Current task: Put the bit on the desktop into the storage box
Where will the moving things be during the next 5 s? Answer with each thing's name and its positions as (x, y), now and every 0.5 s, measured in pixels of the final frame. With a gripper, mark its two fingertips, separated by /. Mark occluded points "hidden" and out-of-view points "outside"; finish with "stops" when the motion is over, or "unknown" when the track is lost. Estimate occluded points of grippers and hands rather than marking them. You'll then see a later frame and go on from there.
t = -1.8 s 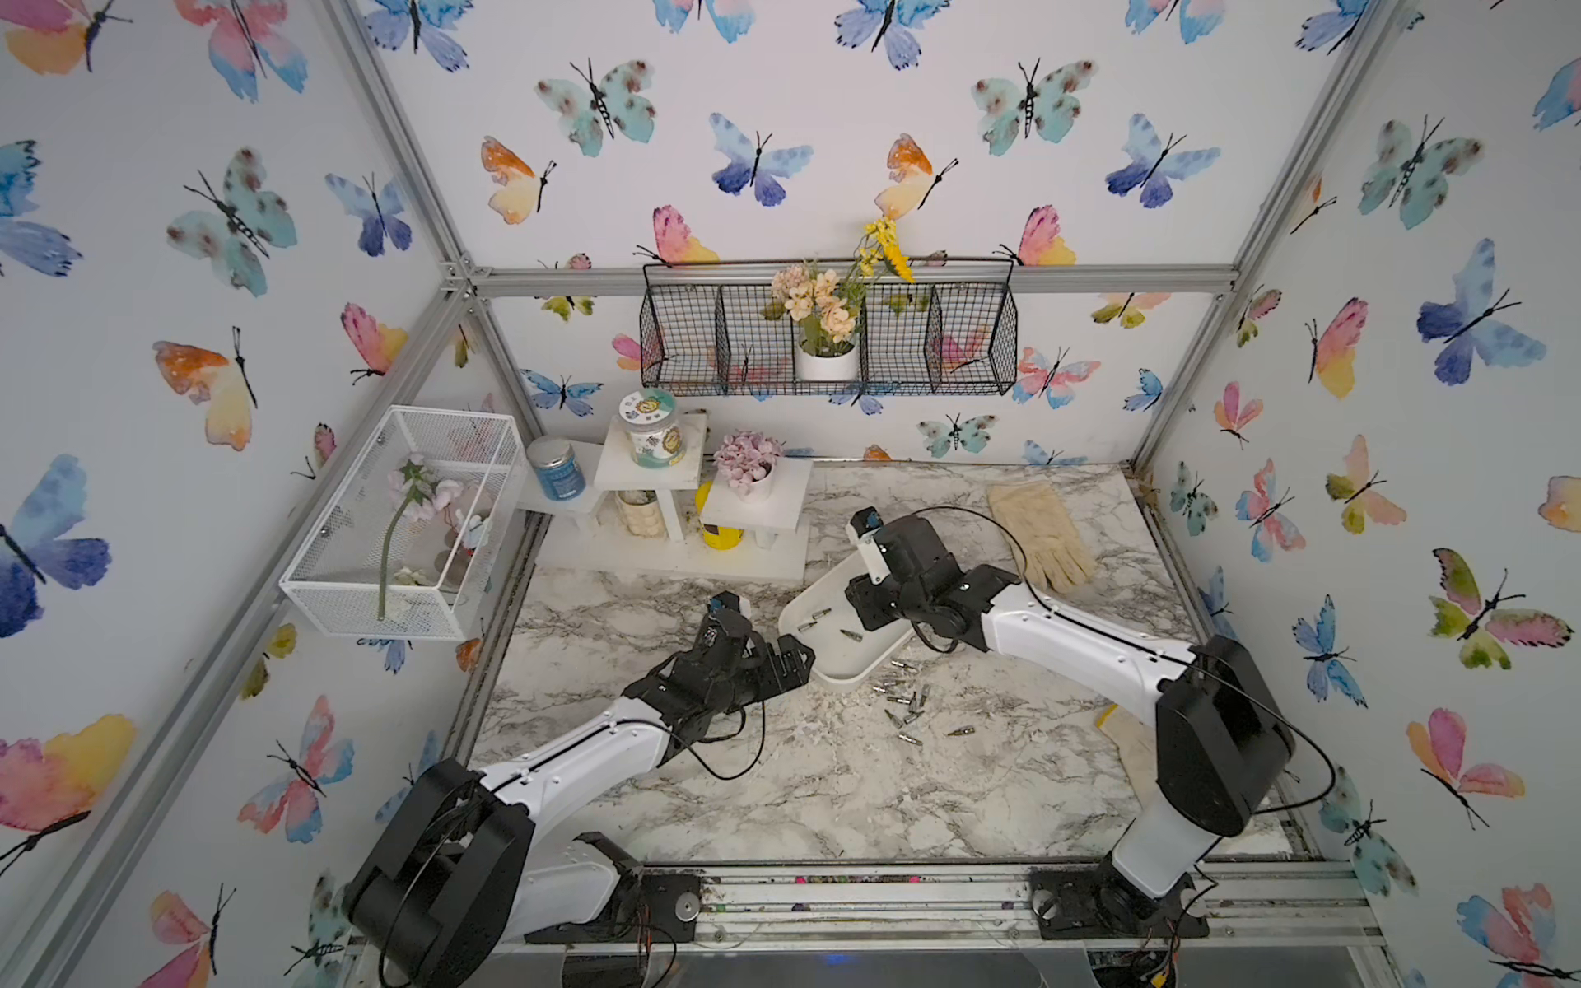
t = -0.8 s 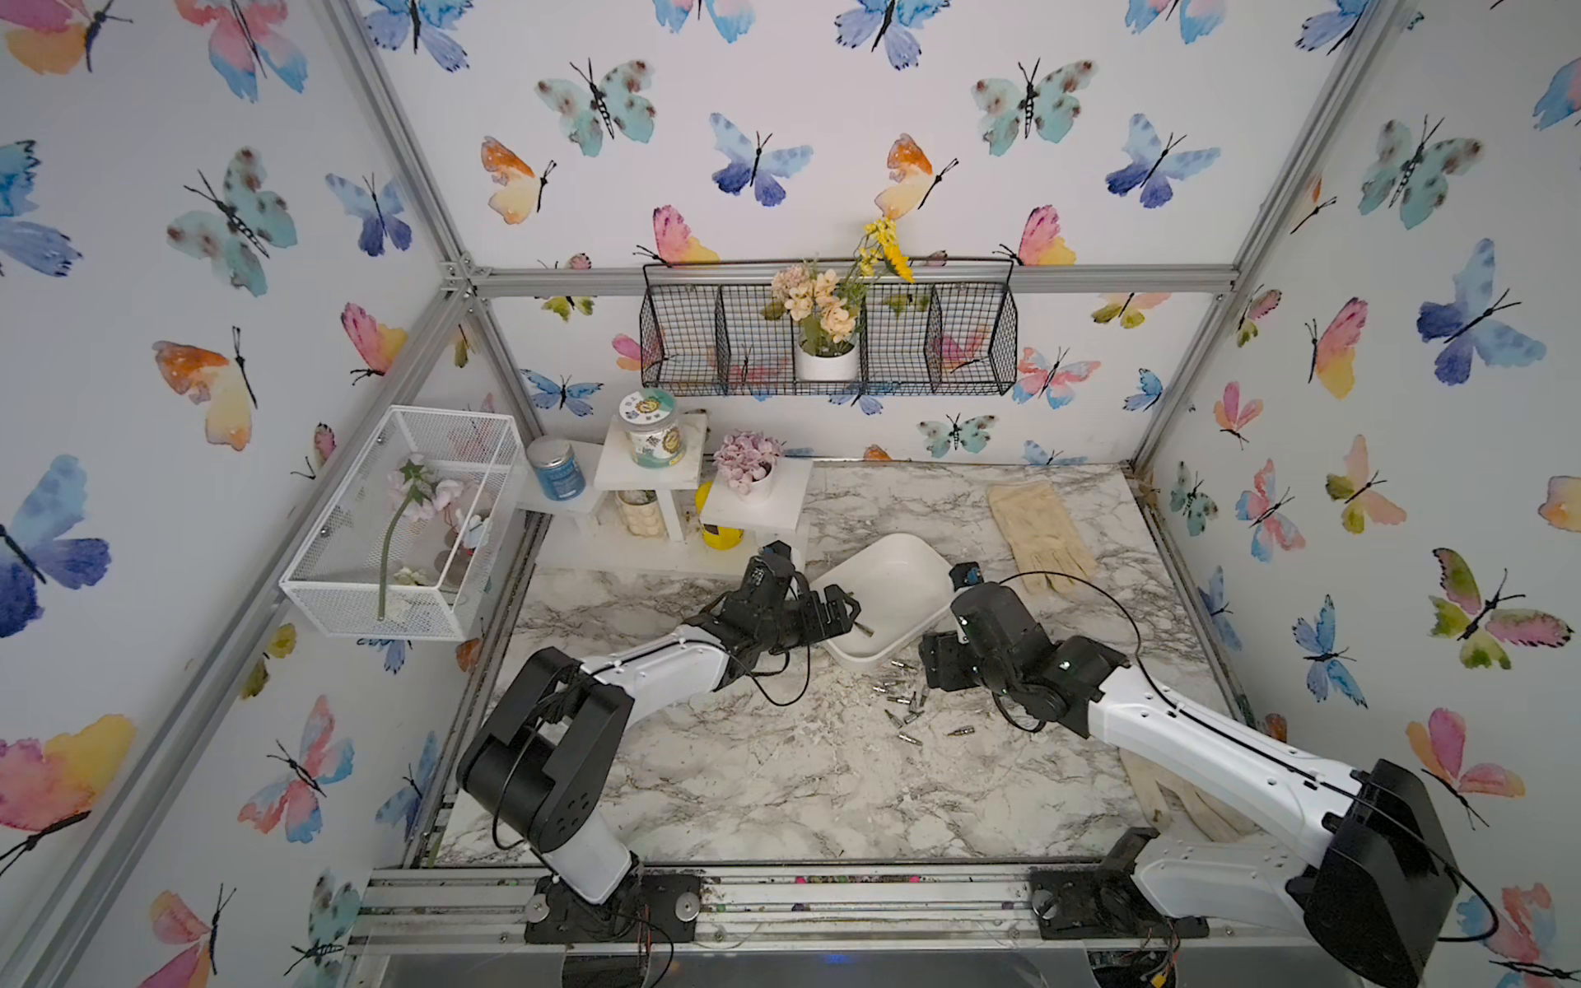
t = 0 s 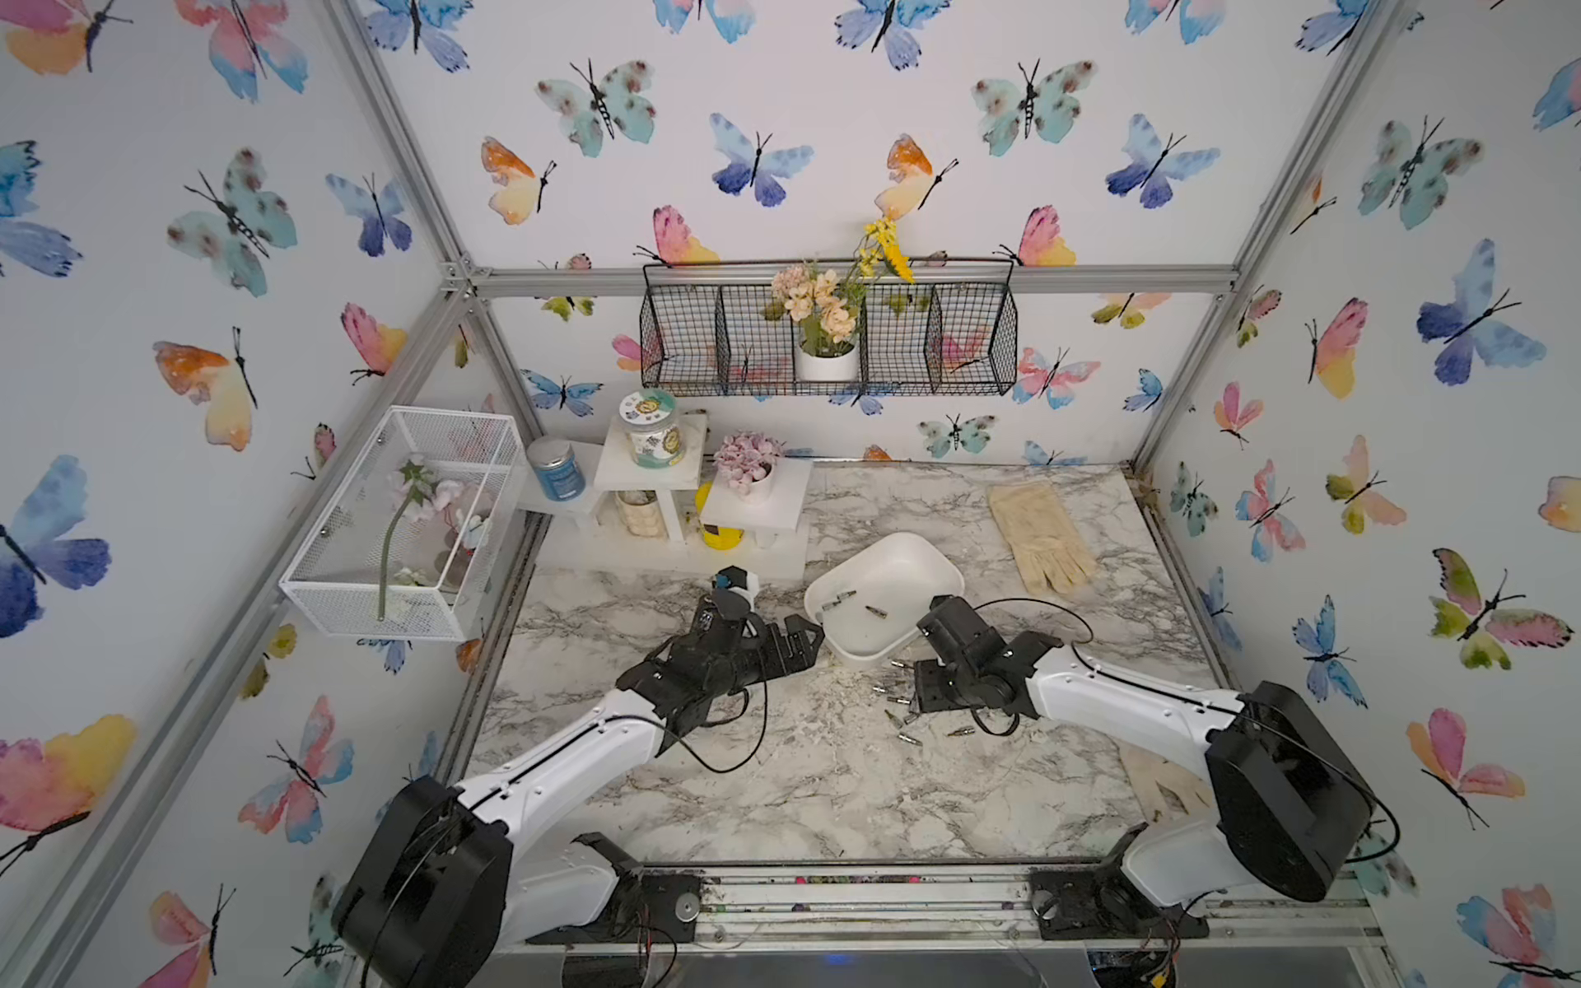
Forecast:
left gripper: (810, 622)/(823, 640) (800, 657)/(813, 672) (808, 667)/(820, 684) (808, 669)/(818, 687) (812, 673)/(822, 689) (815, 676)/(825, 693) stops
right gripper: (917, 701)/(914, 682) (914, 701)/(912, 684) (912, 699)/(912, 687) (909, 699)/(909, 692) (913, 697)/(913, 690) (912, 649)/(912, 642) (906, 627)/(904, 618) (928, 660)/(923, 647) (924, 701)/(919, 686) (906, 727)/(899, 712) (905, 738)/(897, 723)

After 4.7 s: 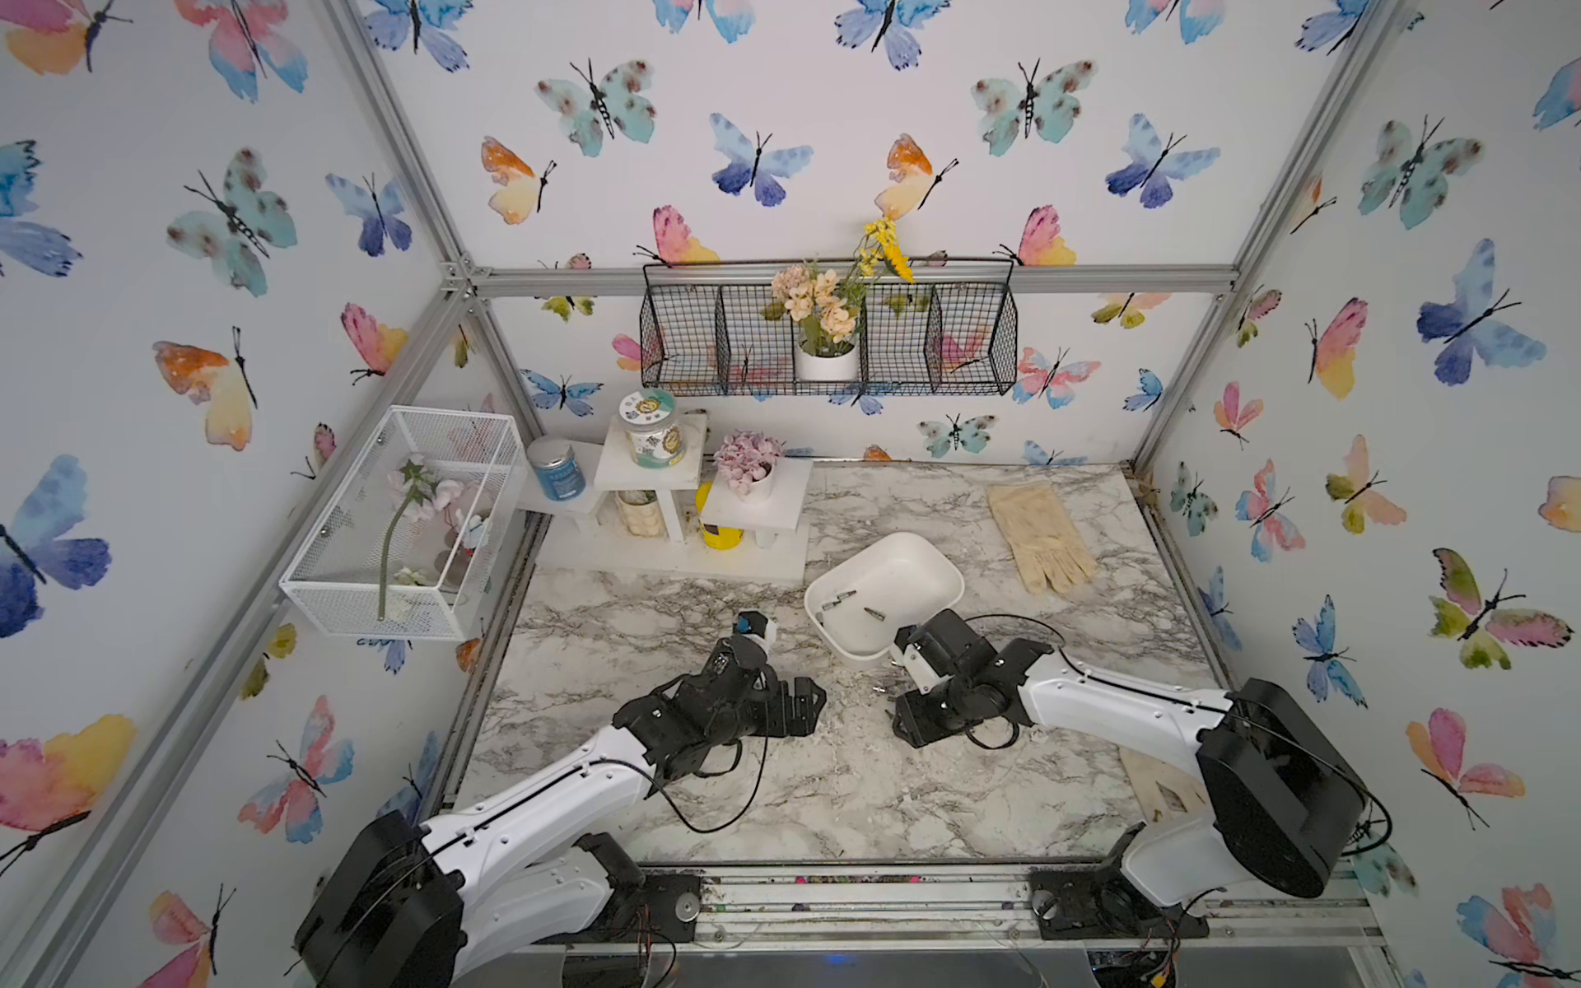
silver metal bit: hidden hidden hidden hidden hidden hidden hidden (852, 635) hidden (830, 605) (830, 605)
left gripper: (818, 684)/(827, 701) (816, 684)/(826, 701) (815, 684)/(825, 701) (815, 684)/(825, 701) (815, 684)/(825, 701) (814, 684)/(824, 701) (813, 684)/(823, 701) (826, 683)/(835, 701) (854, 686)/(859, 708) (892, 694)/(890, 720) (914, 706)/(908, 732)
right gripper: (902, 734)/(894, 719) (908, 741)/(899, 726) (910, 745)/(902, 732) (909, 742)/(903, 735) (908, 737)/(903, 732) (886, 685)/(881, 680) (863, 630)/(858, 623) (865, 618)/(857, 604) (901, 606)/(893, 586) (951, 621)/(948, 598) (979, 640)/(981, 613)

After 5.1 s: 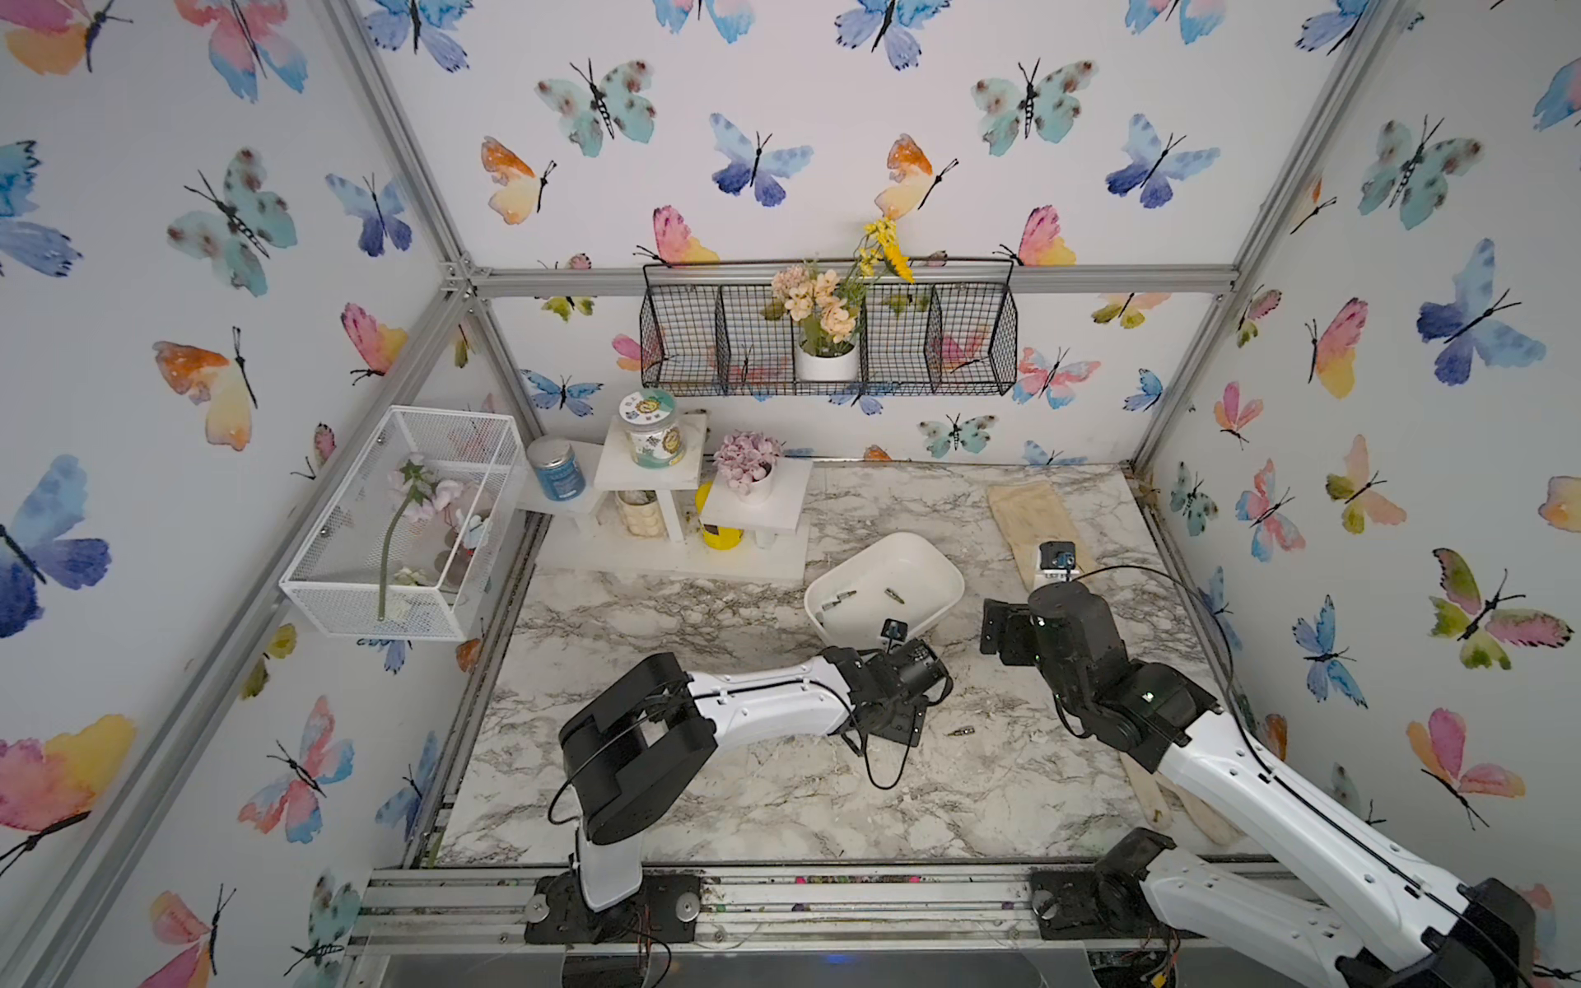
left gripper: (917, 709)/(909, 734) (903, 714)/(904, 737) (894, 716)/(900, 737) (892, 716)/(899, 736) (884, 719)/(894, 735) (884, 721)/(892, 731) (884, 721)/(889, 729) (877, 724)/(882, 731) (884, 714)/(889, 722) (870, 667)/(877, 673) (857, 633)/(865, 638)
right gripper: (983, 640)/(986, 613) (985, 641)/(987, 614) (986, 642)/(988, 615) (986, 642)/(988, 615) (986, 642)/(988, 615) (986, 642)/(988, 615) (986, 642)/(988, 615) (986, 642)/(988, 615) (978, 653)/(981, 626) (964, 678)/(962, 651) (944, 701)/(935, 677)

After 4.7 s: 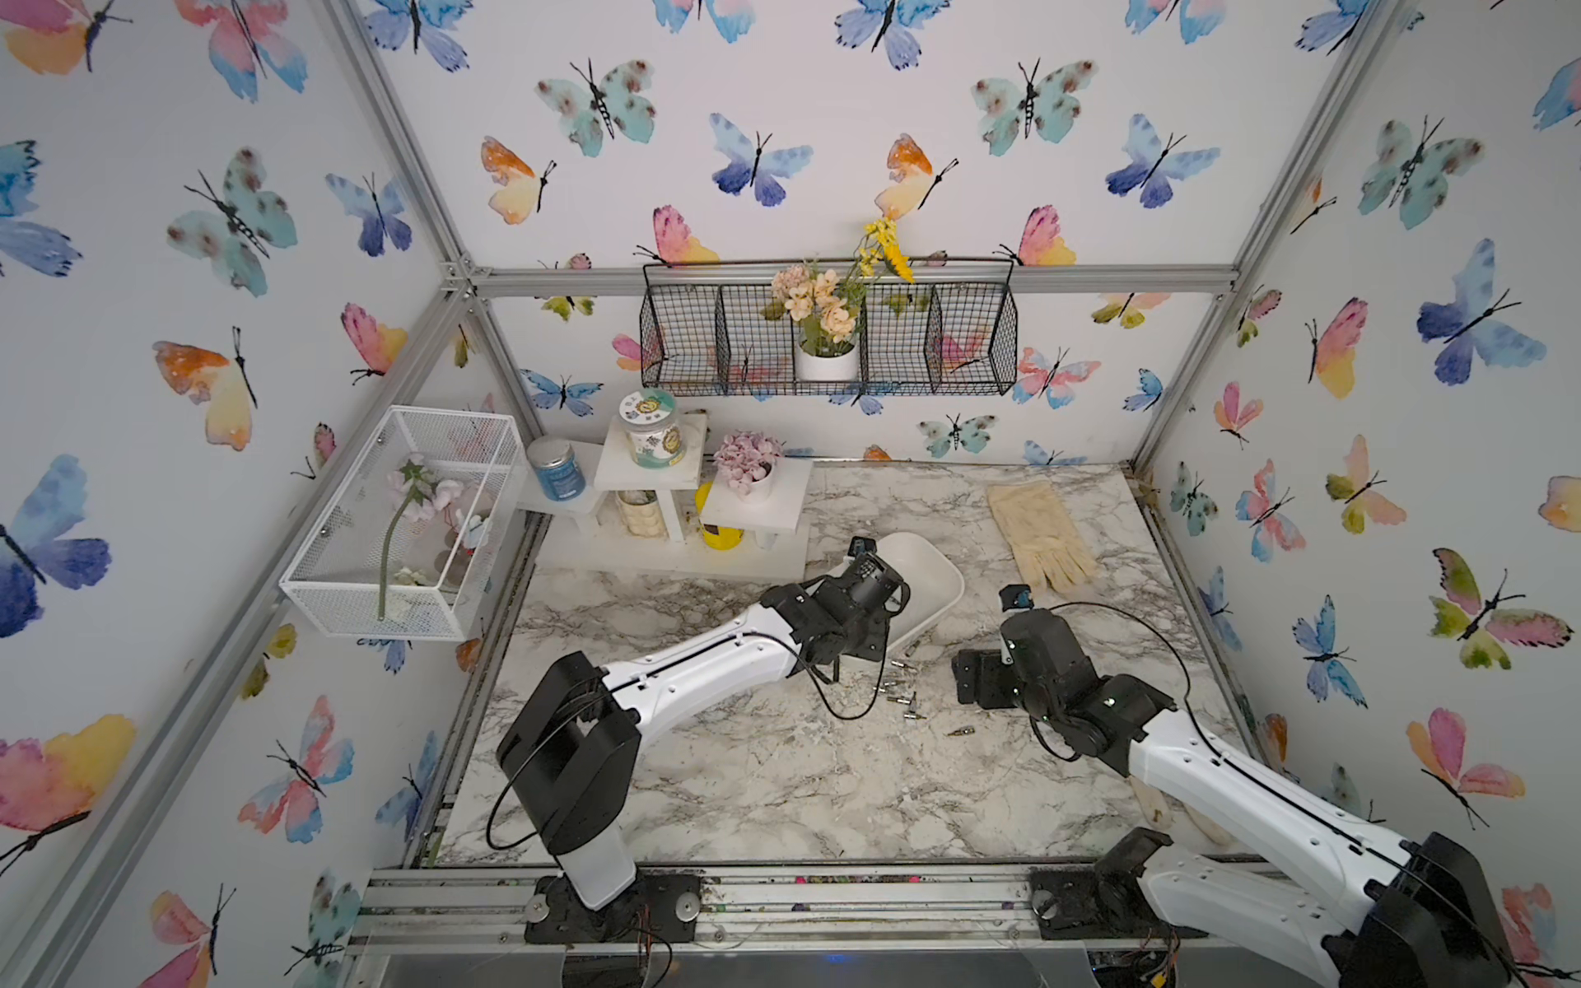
left gripper: (862, 645)/(870, 650) (855, 627)/(862, 632) (845, 620)/(857, 629) (855, 606)/(864, 624) (858, 608)/(859, 632) (834, 641)/(837, 663) (830, 645)/(835, 667) (827, 648)/(833, 670) (827, 651)/(833, 673) (834, 654)/(839, 677) (839, 661)/(842, 684)
right gripper: (958, 689)/(954, 662) (936, 706)/(926, 684) (920, 710)/(910, 691) (912, 714)/(902, 696) (911, 715)/(902, 698) (910, 712)/(903, 698) (912, 714)/(907, 704) stops

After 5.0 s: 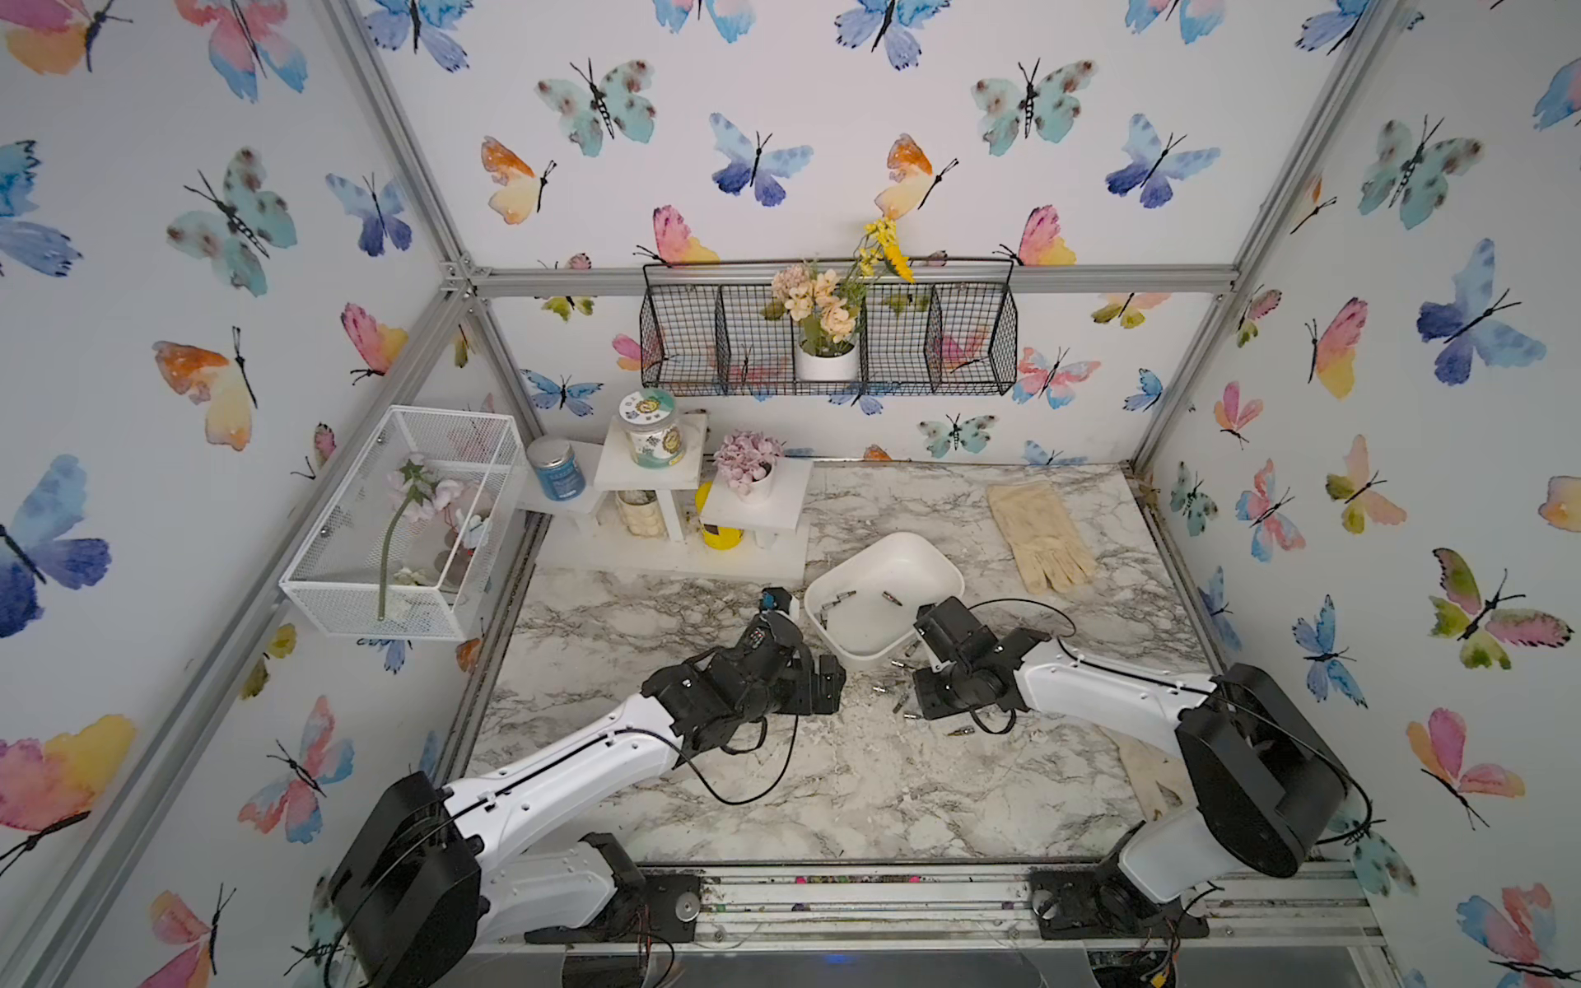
left gripper: (840, 662)/(842, 684) (845, 679)/(847, 701) (855, 687)/(857, 709) (865, 691)/(865, 713) (901, 690)/(897, 714) (927, 693)/(918, 718) (922, 698)/(915, 721) (909, 697)/(912, 717) (903, 697)/(908, 714) stops
right gripper: (921, 706)/(917, 701) (907, 645)/(902, 637) (884, 613)/(880, 605) (878, 602)/(871, 585) (920, 598)/(913, 575) (967, 627)/(965, 601) (982, 639)/(982, 612) (991, 642)/(993, 615) stops

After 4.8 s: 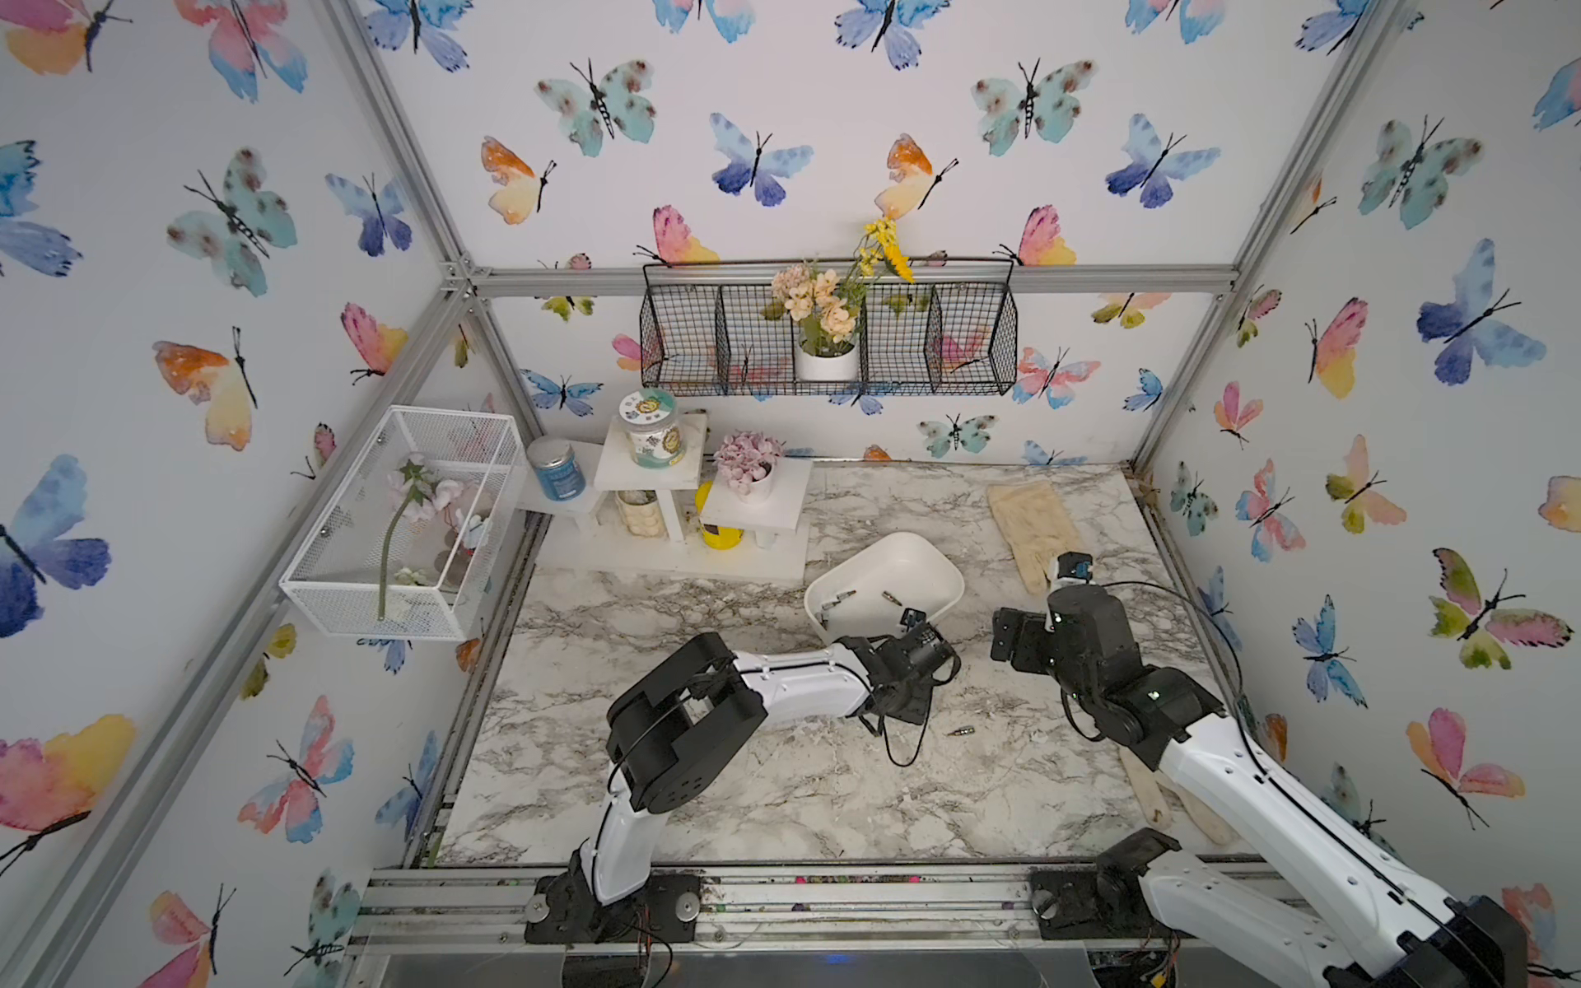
left gripper: (897, 701)/(904, 709) (897, 701)/(903, 709) (894, 695)/(899, 702) (879, 662)/(885, 668) (864, 629)/(871, 634) (860, 621)/(874, 632) (888, 594)/(887, 617) (862, 616)/(862, 641) (844, 643)/(845, 665) stops
right gripper: (993, 647)/(996, 620) (993, 649)/(996, 622) (990, 655)/(991, 628) (975, 667)/(970, 641) (960, 680)/(949, 655) (954, 695)/(946, 674) (951, 722)/(942, 709) stops

